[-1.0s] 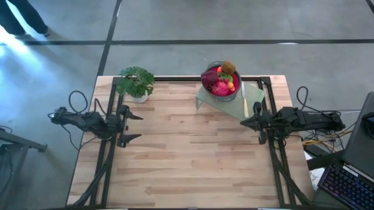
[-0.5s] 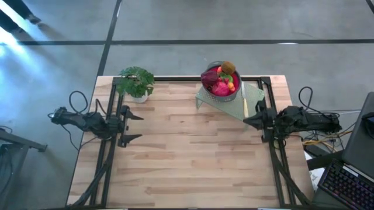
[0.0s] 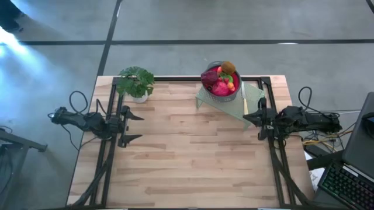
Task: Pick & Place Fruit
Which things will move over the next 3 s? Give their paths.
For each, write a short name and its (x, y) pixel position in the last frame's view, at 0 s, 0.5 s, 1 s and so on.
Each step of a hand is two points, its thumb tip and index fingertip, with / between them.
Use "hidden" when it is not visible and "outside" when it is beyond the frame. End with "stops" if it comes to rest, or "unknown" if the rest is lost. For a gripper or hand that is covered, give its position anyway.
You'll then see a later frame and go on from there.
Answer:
passerby's hand: outside outside outside outside outside (50, 8)/(56, 11) (55, 21)/(60, 24)

